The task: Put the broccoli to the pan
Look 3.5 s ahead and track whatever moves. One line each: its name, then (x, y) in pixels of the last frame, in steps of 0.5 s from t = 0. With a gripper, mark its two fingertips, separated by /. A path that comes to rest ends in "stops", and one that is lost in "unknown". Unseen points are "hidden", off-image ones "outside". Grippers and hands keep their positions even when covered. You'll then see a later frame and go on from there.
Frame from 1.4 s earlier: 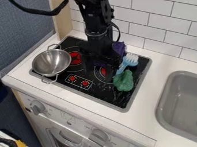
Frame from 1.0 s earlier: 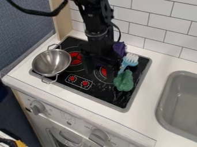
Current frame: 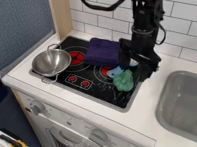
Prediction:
green toy broccoli: (124, 81) (123, 81) (125, 80) (97, 60) (70, 60) (59, 60) (57, 62) (56, 63)
black robot gripper: (123, 68)/(141, 81) (120, 74)/(132, 81) (120, 75)/(129, 80) (91, 54)/(101, 57) (64, 55)/(72, 58) (51, 56)/(62, 59) (48, 56)/(63, 60) (46, 57)/(65, 60)

